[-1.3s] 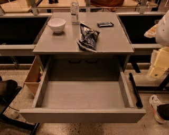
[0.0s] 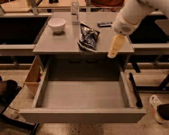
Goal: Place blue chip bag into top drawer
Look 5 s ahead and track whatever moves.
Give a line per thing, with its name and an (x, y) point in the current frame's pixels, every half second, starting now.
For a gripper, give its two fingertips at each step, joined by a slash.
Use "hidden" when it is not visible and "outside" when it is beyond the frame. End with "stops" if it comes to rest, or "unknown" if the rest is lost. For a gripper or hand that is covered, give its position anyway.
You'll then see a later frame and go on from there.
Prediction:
blue chip bag: (88, 38) (88, 38) (88, 38) (88, 38) (88, 38) (84, 38) (83, 37) (85, 35) (90, 33) (94, 40) (99, 50)
robot gripper: (111, 56)/(112, 26) (107, 54)/(110, 26) (99, 50)/(106, 26) (91, 47)/(100, 26) (84, 45)/(93, 27) (82, 44)/(88, 32) (82, 44)/(84, 37) (85, 40)/(87, 33) (90, 38)/(92, 30) (96, 45)/(97, 36) (100, 56)/(101, 46)

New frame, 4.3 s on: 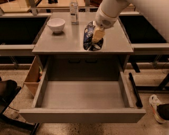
blue chip bag: (93, 36) (98, 47) (100, 50) (90, 64) (80, 74) (72, 83) (71, 88) (71, 88) (71, 88) (71, 90) (71, 94)
robot gripper: (95, 41)/(96, 32) (98, 53)/(100, 42) (100, 57)/(101, 46) (91, 70)/(92, 60) (80, 81)/(83, 70) (73, 89)/(75, 79) (72, 93)/(74, 84) (72, 93)/(74, 84) (72, 94)/(74, 82) (72, 96)/(75, 78) (72, 101)/(76, 72)

